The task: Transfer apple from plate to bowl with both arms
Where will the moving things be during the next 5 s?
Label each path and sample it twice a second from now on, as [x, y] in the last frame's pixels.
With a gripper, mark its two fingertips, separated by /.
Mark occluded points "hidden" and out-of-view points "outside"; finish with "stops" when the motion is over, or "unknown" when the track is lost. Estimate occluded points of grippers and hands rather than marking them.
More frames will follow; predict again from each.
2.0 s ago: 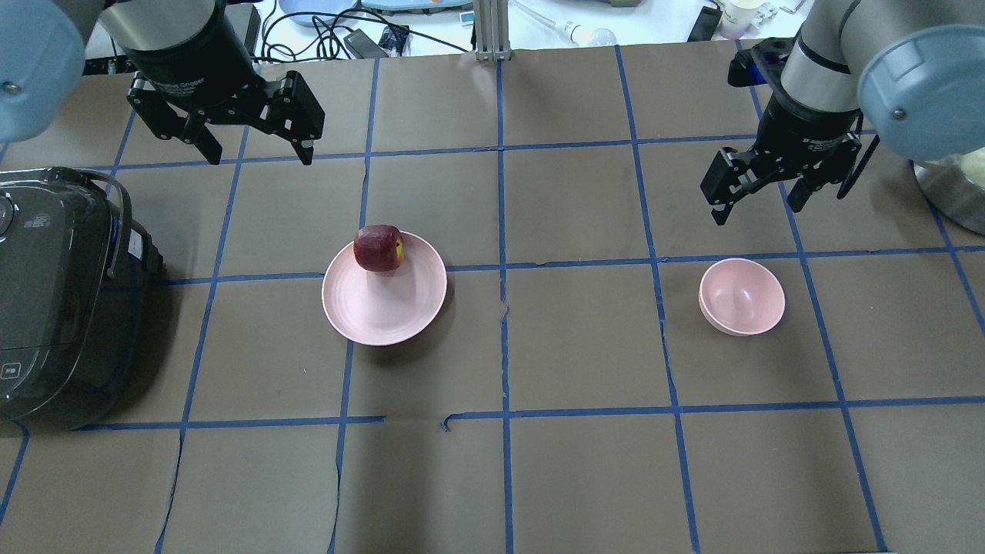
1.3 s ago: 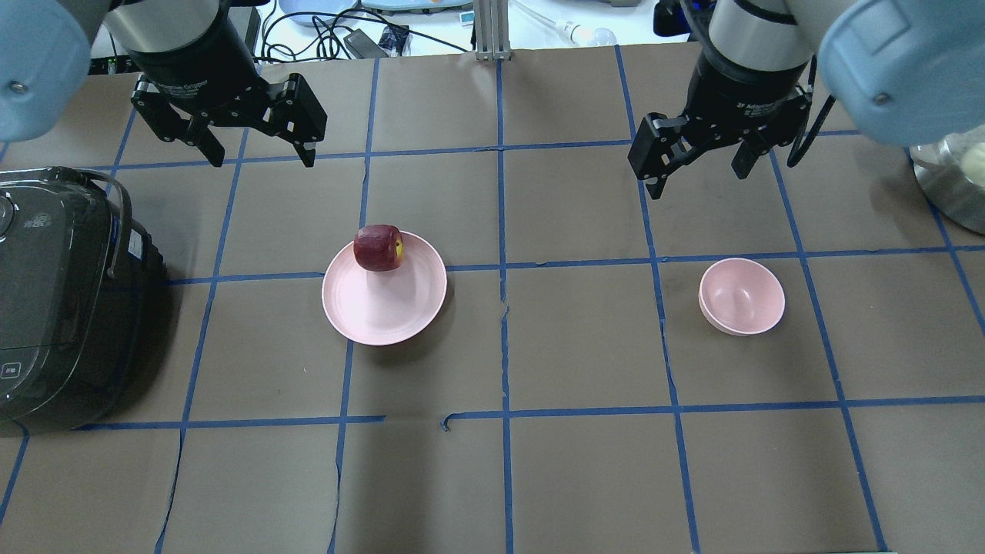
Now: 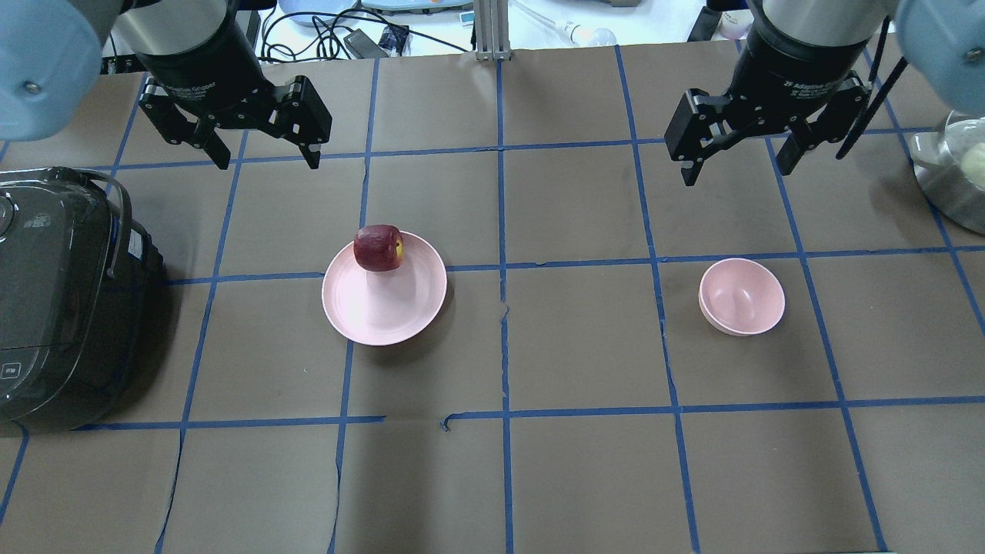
red apple: [379, 248] [379, 248] [379, 248] [379, 248] [379, 248] [379, 248] [379, 248] [377, 247] [370, 235] [351, 209] [347, 195]
small pink bowl: [742, 297] [742, 297] [742, 297] [742, 297] [742, 297] [742, 297] [742, 297] [742, 297] [736, 290] [690, 274] [597, 286]
robot's left gripper: [231, 164]/[314, 162] [232, 162]/[314, 161] [232, 159]/[313, 157] [279, 175]/[347, 172] [322, 230]/[379, 225] [348, 250]/[401, 244] [353, 250]/[405, 245] [358, 250]/[403, 246] [354, 242]/[394, 239] [333, 211]/[378, 209] [324, 194]/[372, 192]
robot's right gripper: [690, 179]/[777, 170] [695, 181]/[783, 171] [693, 182]/[781, 172] [694, 184]/[779, 173] [737, 203]/[815, 193] [769, 237]/[832, 232] [751, 275]/[806, 269] [751, 293]/[785, 289] [767, 294]/[769, 293] [729, 272]/[732, 272] [621, 285]/[623, 285]

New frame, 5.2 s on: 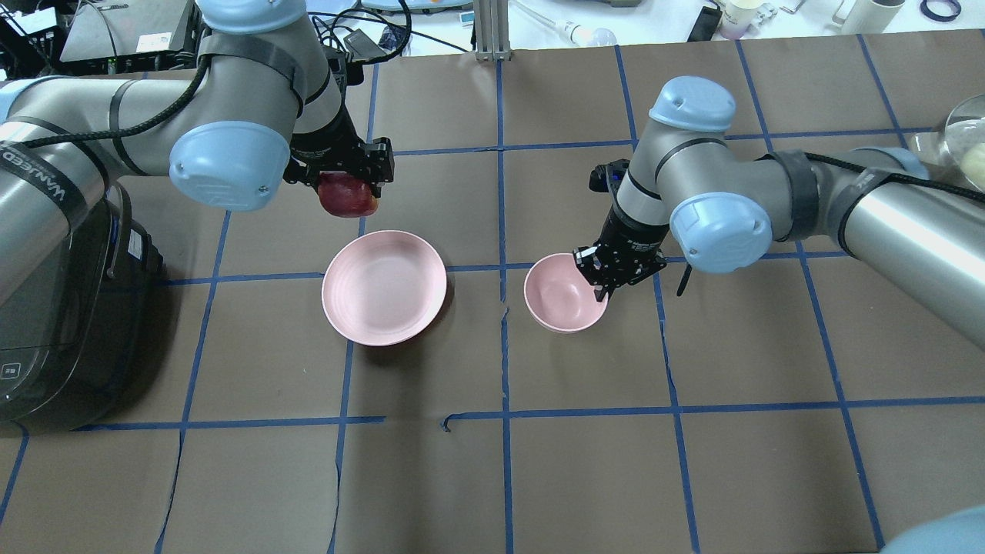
red apple: [348, 192] [378, 198] [404, 207] [451, 228] [506, 257] [532, 284] [553, 309] stops
small pink bowl: [565, 292] [554, 309] stops
robot's left gripper: [328, 193]/[376, 192] [360, 197]/[408, 196] [384, 209]/[432, 205] [428, 228]/[475, 220] [483, 255]/[530, 248] [513, 297]/[557, 288] [527, 310]/[570, 301] [514, 305]/[572, 294] [435, 267]/[496, 255] [319, 221]/[386, 212] [250, 164]/[330, 159]
robot's right gripper: [602, 294]/[605, 294] [589, 313]/[591, 313] [583, 298]/[610, 298] [625, 218]/[690, 214] [676, 196]/[751, 186] [679, 188]/[756, 179] [684, 188]/[763, 179] stops

